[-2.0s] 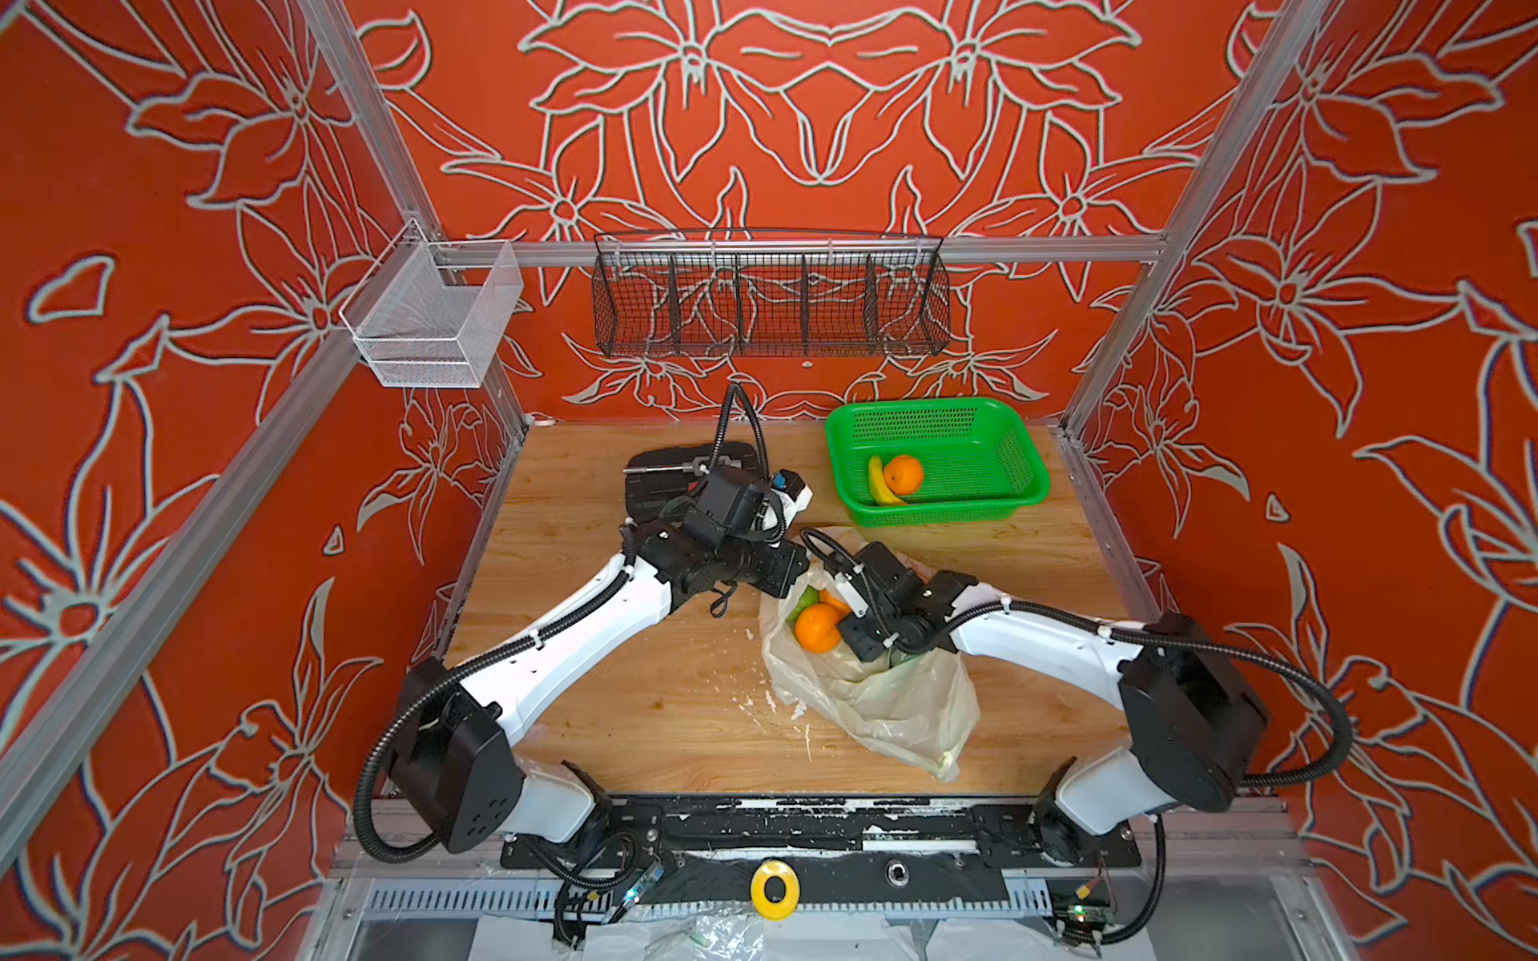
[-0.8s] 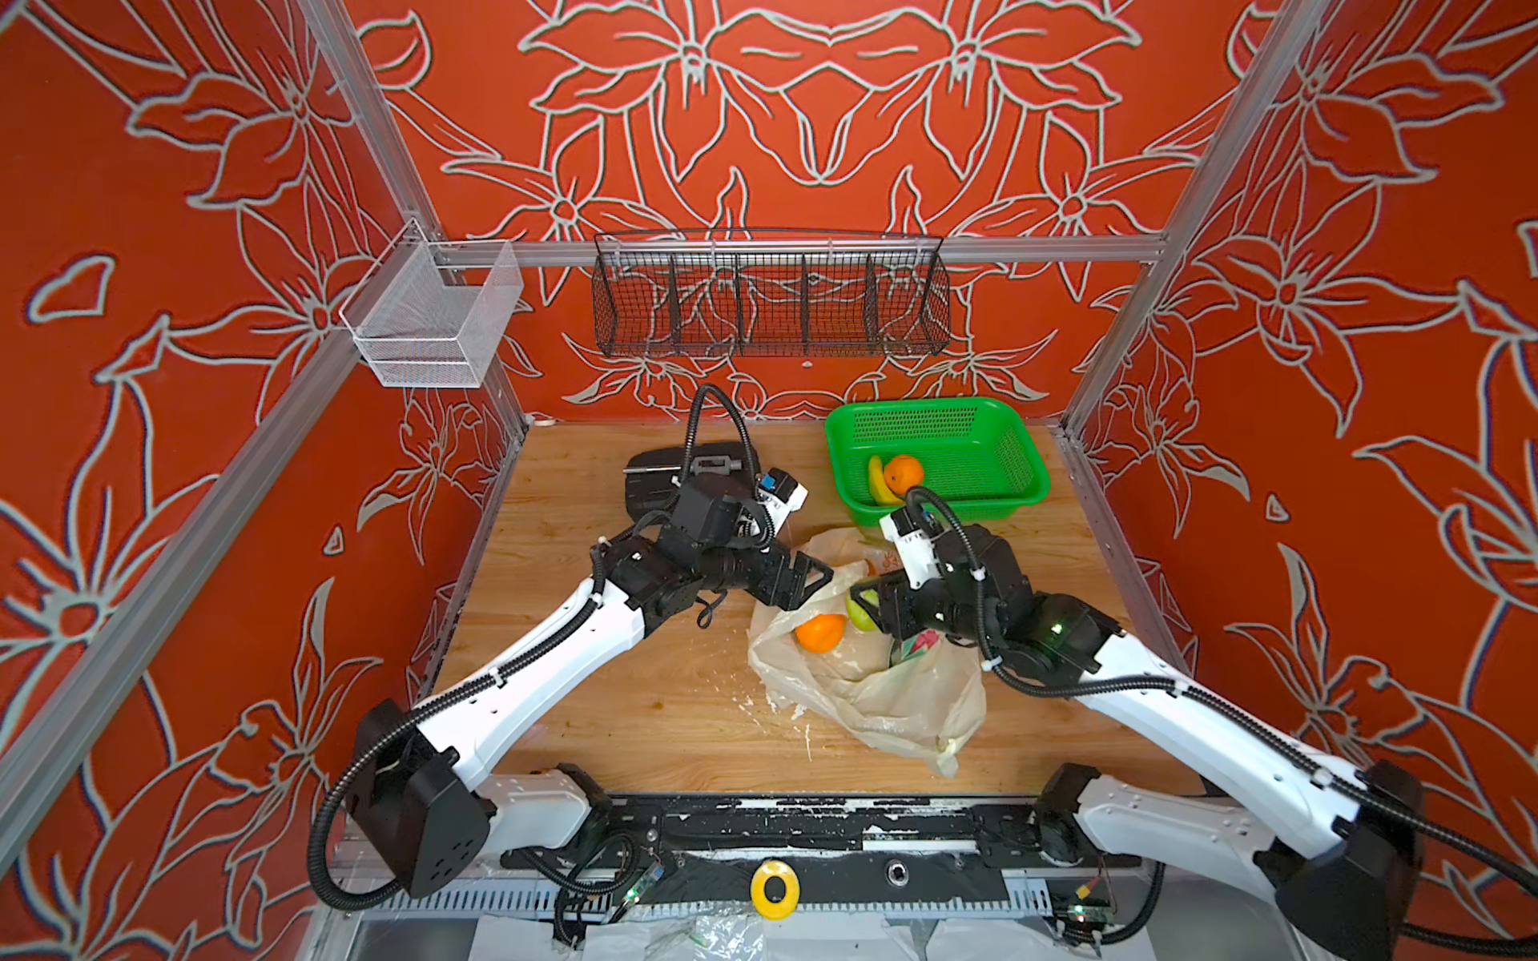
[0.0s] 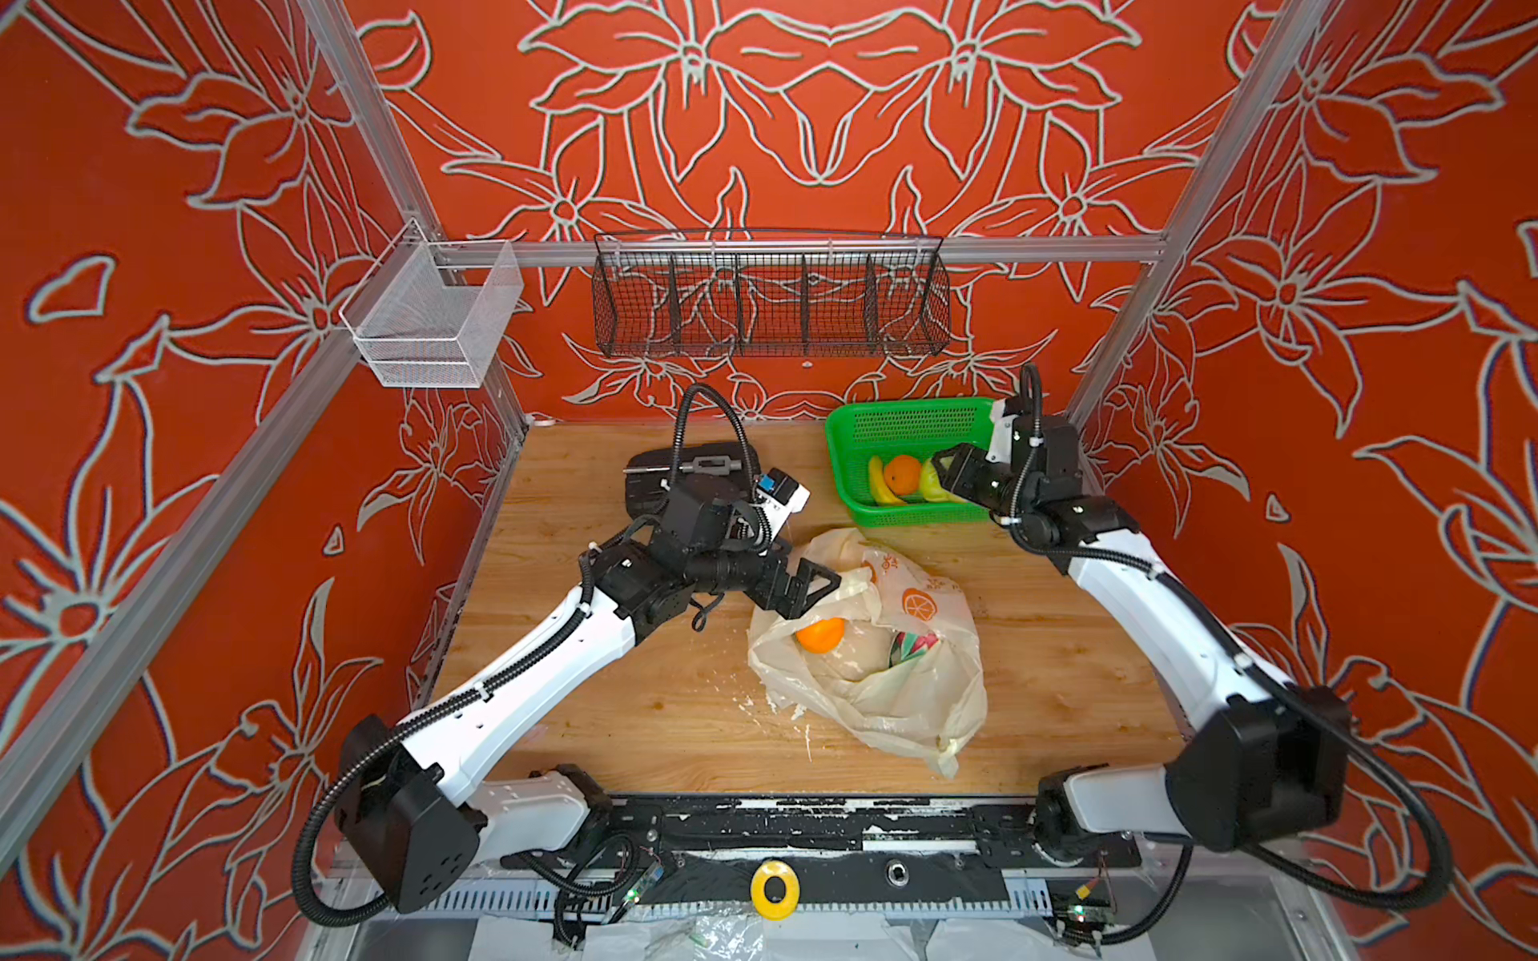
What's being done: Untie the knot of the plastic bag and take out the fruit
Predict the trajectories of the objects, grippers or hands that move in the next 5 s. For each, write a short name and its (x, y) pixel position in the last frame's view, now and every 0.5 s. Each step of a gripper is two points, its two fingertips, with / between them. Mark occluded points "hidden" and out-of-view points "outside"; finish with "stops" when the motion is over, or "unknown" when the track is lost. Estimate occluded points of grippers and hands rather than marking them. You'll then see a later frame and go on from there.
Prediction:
left gripper: (841, 579)/(834, 586) (841, 579)/(834, 586) (841, 579)/(834, 586) (843, 581)/(836, 589) (843, 586)/(836, 593) (840, 589)/(833, 597) (832, 591)/(825, 599) (824, 593)/(817, 601) (812, 584)/(805, 591) stops
right gripper: (944, 488)/(935, 459) (947, 485)/(935, 458) (950, 482)/(935, 457) (954, 480)/(935, 452) (970, 455)/(955, 430) (952, 513)/(936, 476) (911, 600)/(890, 566) (870, 687)/(843, 656) (827, 752)/(803, 728) (812, 740)/(781, 711) (829, 690)/(810, 651)

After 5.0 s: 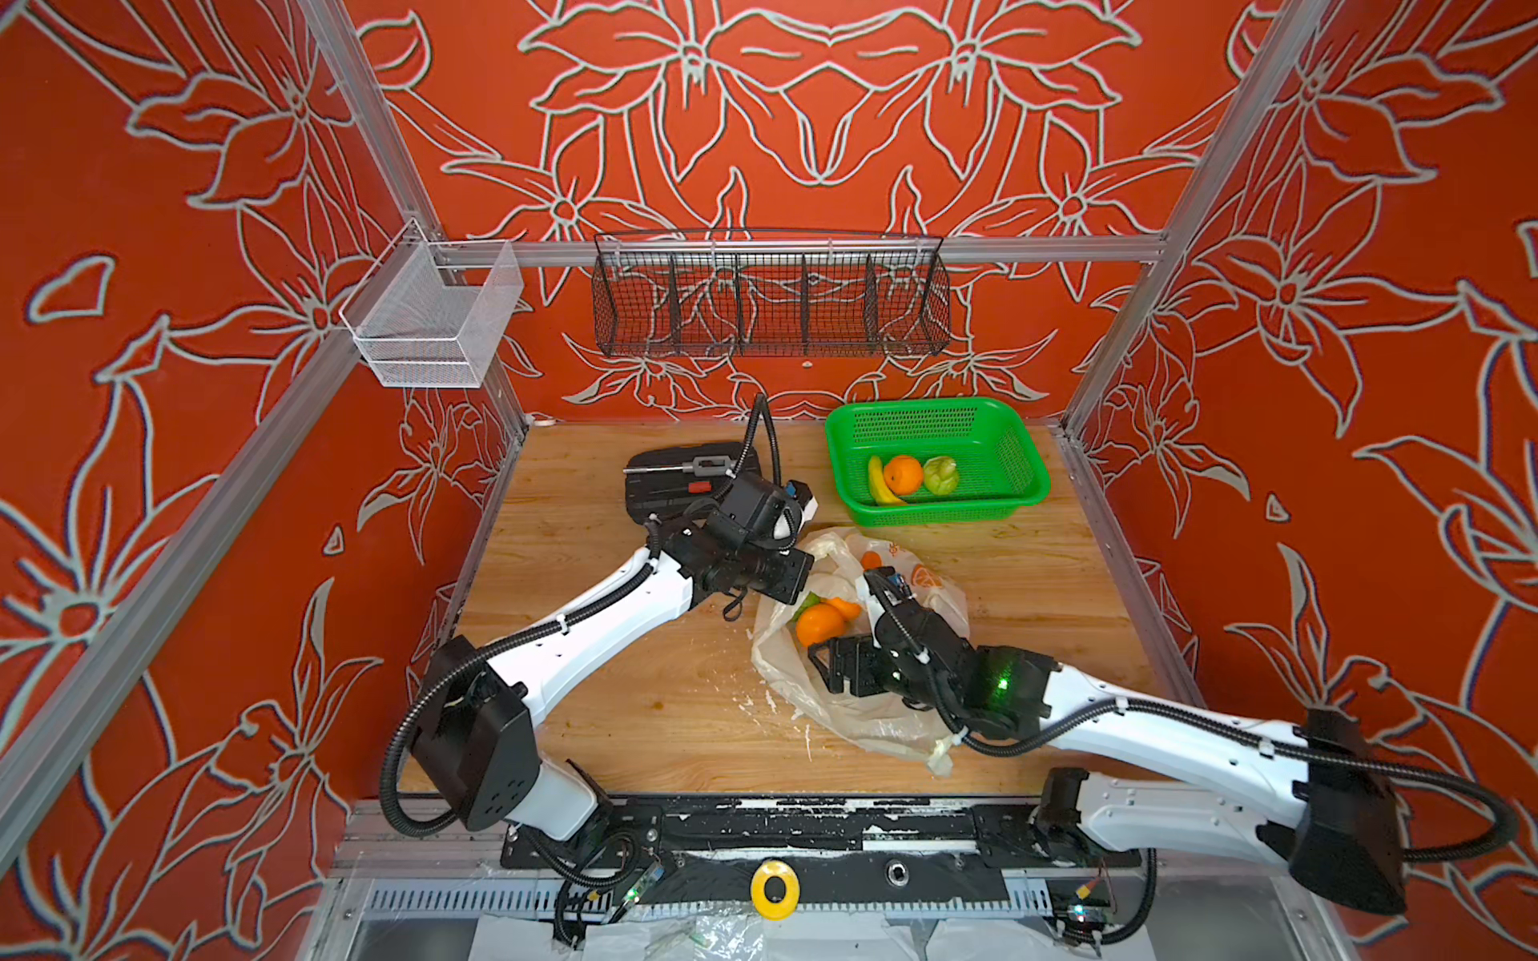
orange: (819, 627) (817, 625) hidden hidden (810, 620) (827, 626) (855, 621) (899, 551) (918, 495) (894, 455) (862, 443)
left gripper: (805, 577)/(798, 586) (805, 576)/(798, 586) (805, 575)/(798, 584) (805, 574)/(798, 584) (805, 574)/(798, 584) (811, 572)/(804, 582) (828, 578)/(820, 585) (843, 589)/(836, 596) stops
right gripper: (829, 690)/(810, 651) (809, 670)/(804, 635) (801, 647)/(801, 613) (796, 639)/(800, 605) (802, 637)/(806, 603) (822, 646)/(815, 611) (854, 645)/(838, 607) (889, 577)/(876, 540) (908, 514)/(898, 483) (884, 469)/(874, 443) (858, 457)/(846, 433)

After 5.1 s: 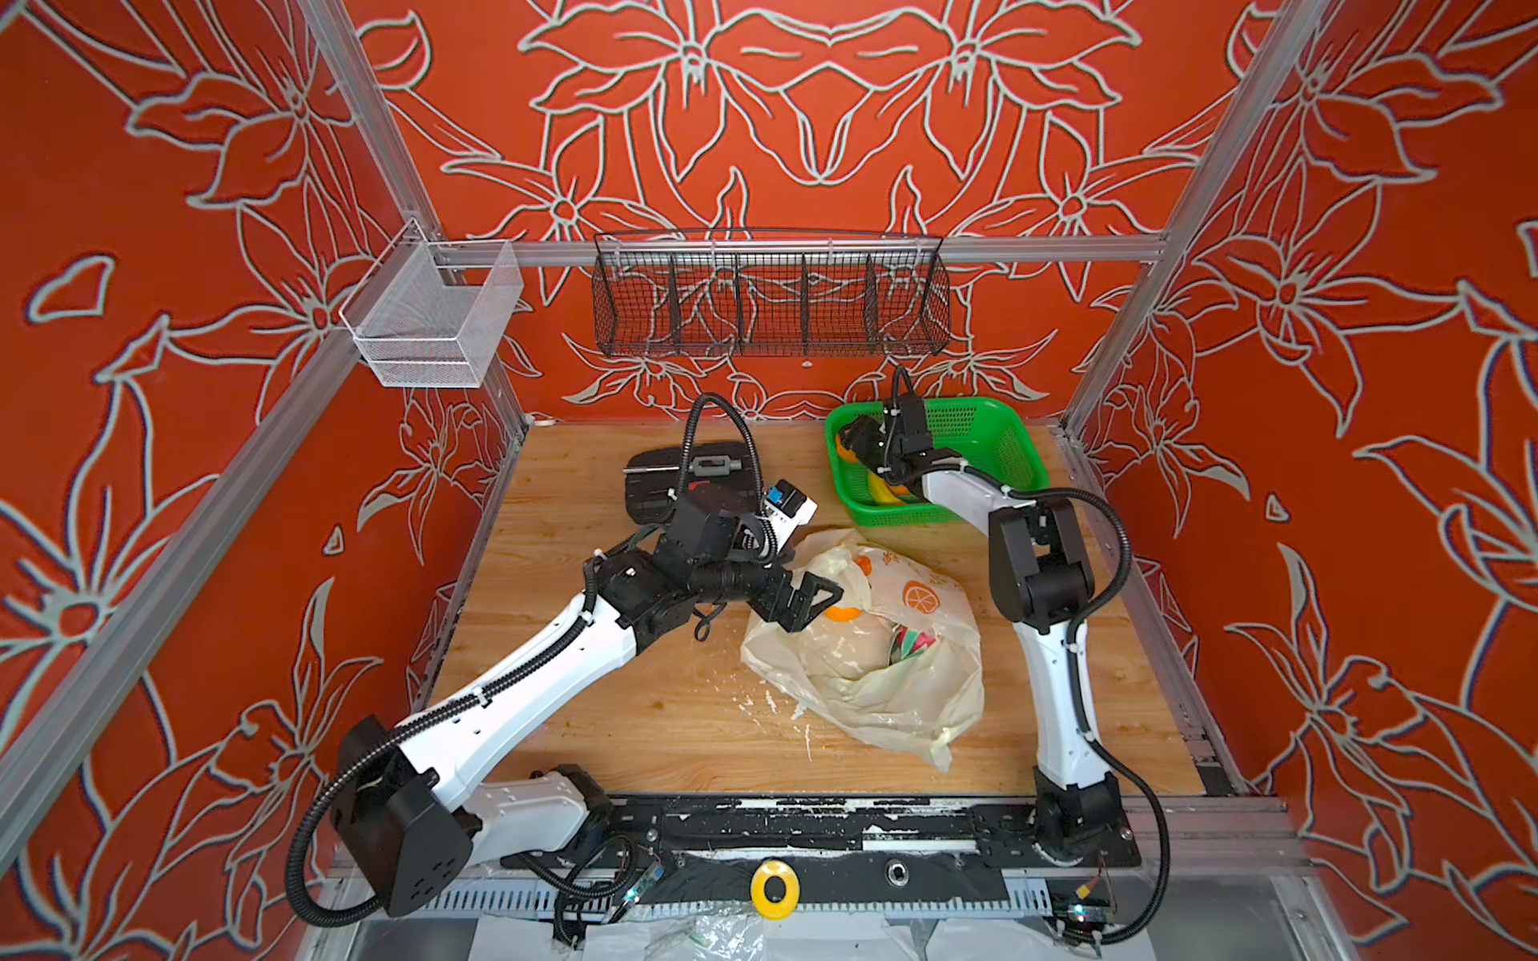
left gripper: (843, 591)/(836, 598) (843, 591)/(836, 598) (838, 584)/(830, 592) (831, 580)/(824, 590) (827, 586)/(820, 595) (824, 593)/(817, 603) (818, 594)/(811, 604) (813, 588)/(805, 595) stops
right gripper: (853, 456)/(841, 432) (851, 459)/(834, 432) (865, 454)/(844, 425) (887, 456)/(870, 425) (894, 519)/(872, 483) (889, 616)/(854, 575) (843, 687)/(813, 658) (819, 753)/(791, 734) (804, 747)/(774, 721) (798, 691)/(778, 651) (789, 662)/(789, 627)

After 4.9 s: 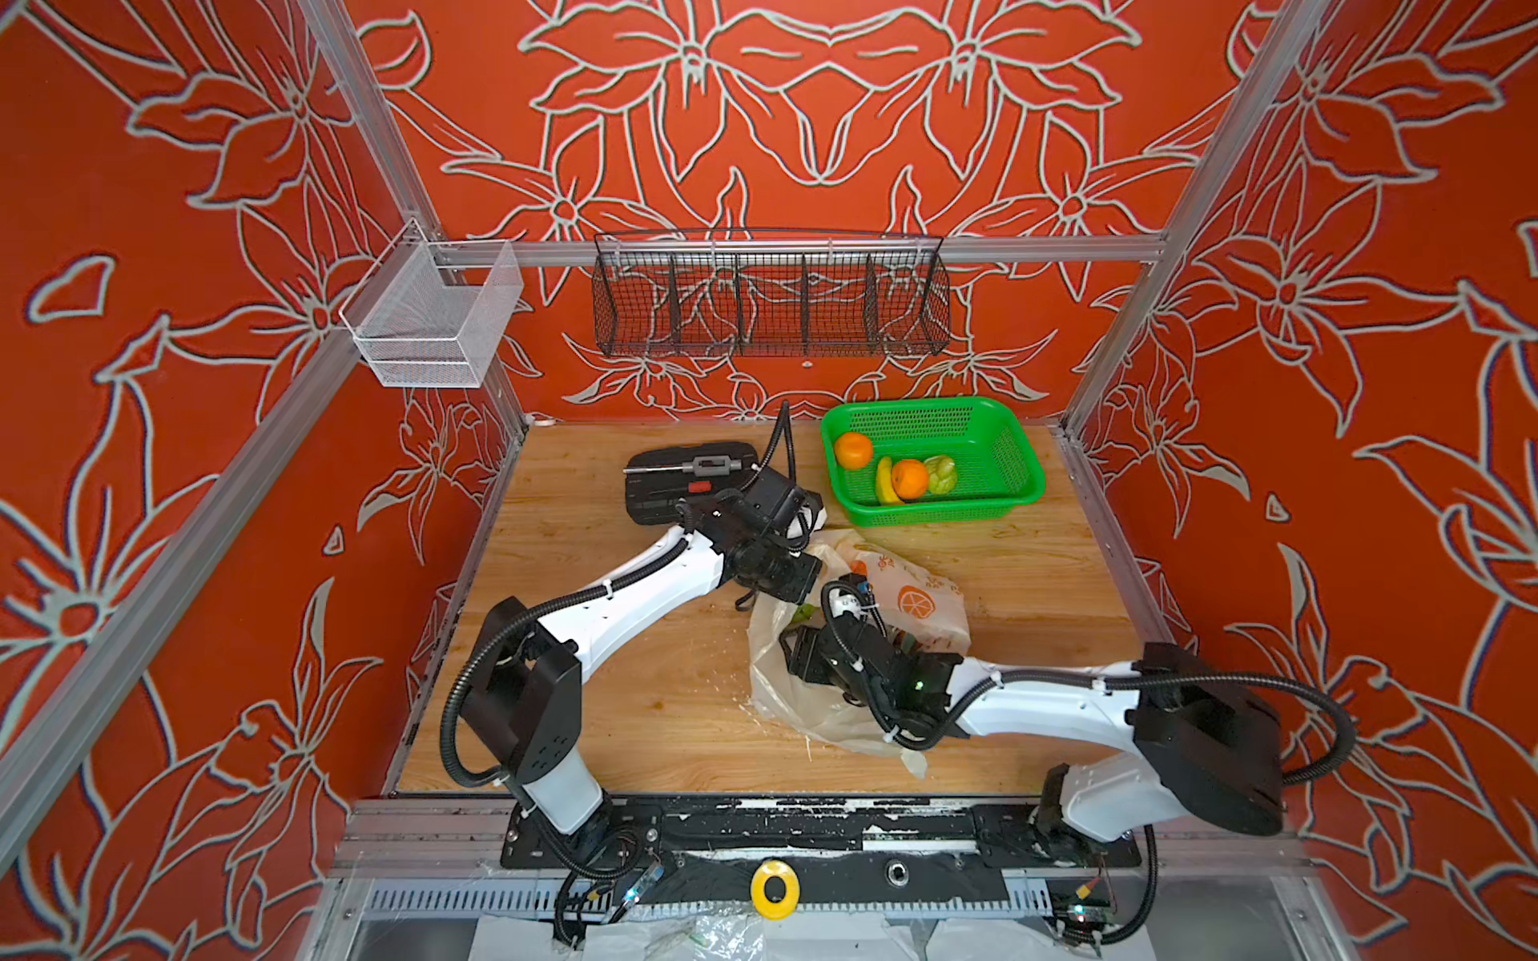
green fruit: (805, 617) hidden hidden hidden hidden hidden (824, 625) (861, 604) (901, 519) hidden hidden
right gripper: (791, 670)/(783, 634) (786, 639)/(803, 608) (786, 628)/(805, 599) (786, 625)/(805, 597) (787, 622)/(807, 595) (803, 632)/(812, 602) (823, 656)/(810, 623) (861, 647)/(843, 610) (891, 561)/(878, 523) (885, 504)/(875, 471) (868, 490)/(859, 463)

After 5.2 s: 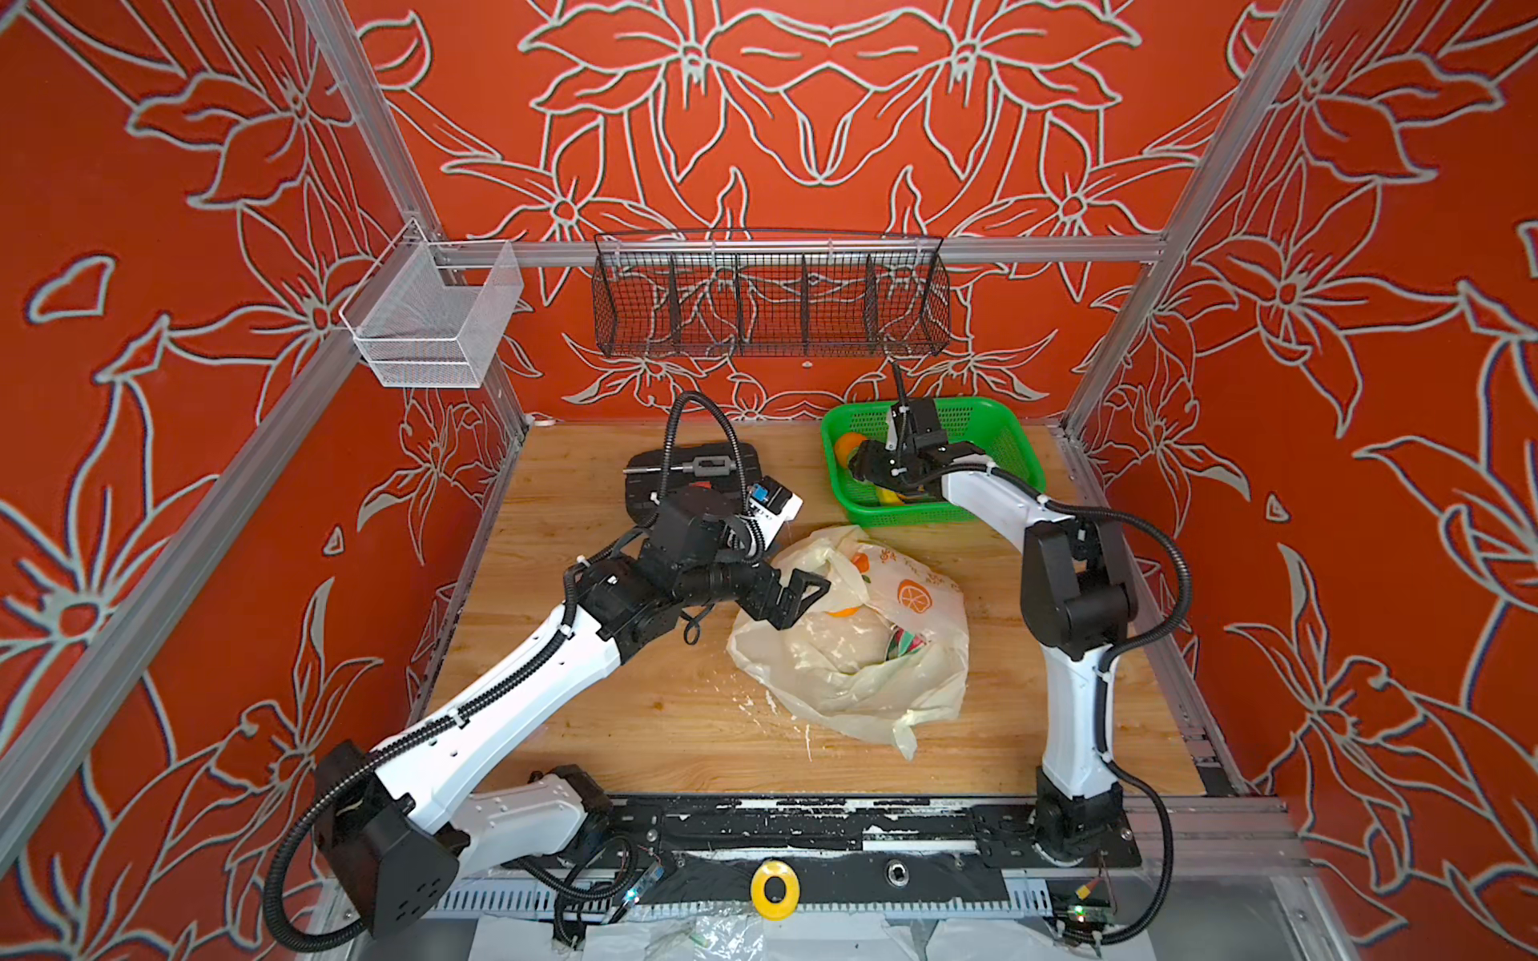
right gripper: (860, 483)/(851, 459) (863, 473)/(853, 447) (870, 461)/(863, 432) (883, 513)/(866, 478) (884, 629)/(859, 597) (898, 723)/(879, 703) (925, 749)/(911, 733) (885, 703)/(871, 672) (847, 686)/(834, 653) (837, 674)/(831, 642) (819, 641)/(826, 607)

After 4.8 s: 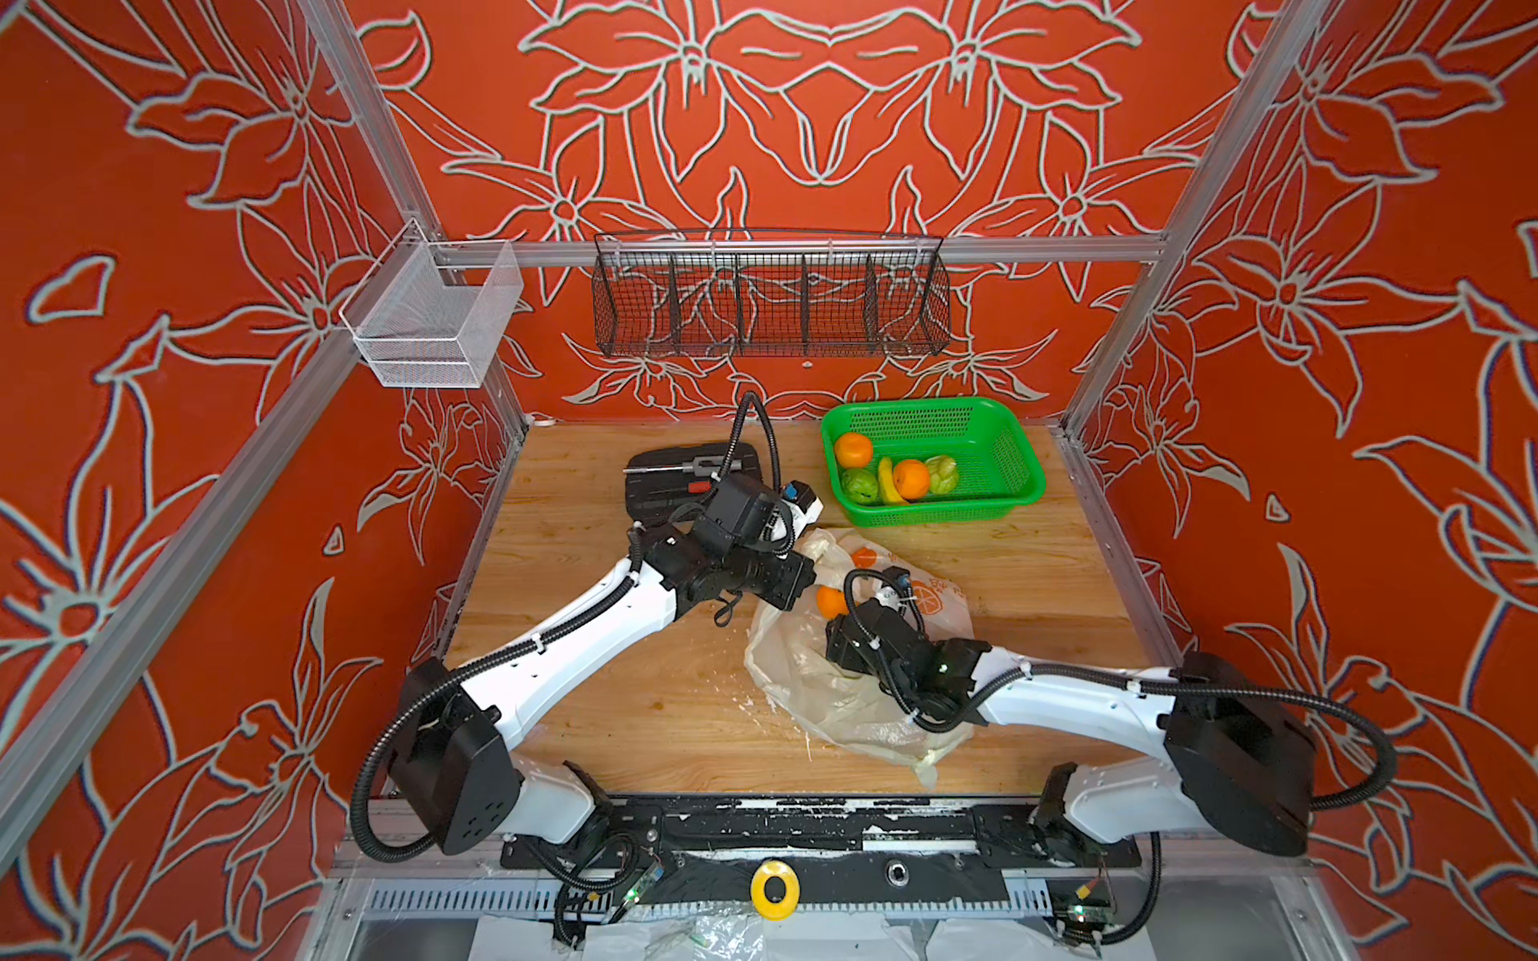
orange: (834, 603) hidden hidden hidden hidden (838, 613) (854, 614) (905, 572) (949, 506) (959, 463) (976, 456)
left gripper: (812, 579)/(805, 589) (810, 578)/(802, 588) (806, 577)/(799, 587) (803, 577)/(795, 586) (813, 577)/(805, 586) (817, 577)/(809, 586) (827, 579)/(820, 588) stops
right gripper: (831, 658)/(831, 625) (817, 632)/(825, 599) (813, 619)/(822, 587) (810, 608)/(819, 577) (823, 620)/(828, 589) (832, 635)/(823, 603) (855, 640)/(838, 603) (899, 607)/(883, 567) (933, 534)/(926, 499) (951, 477)/(943, 450) (968, 464)/(961, 440)

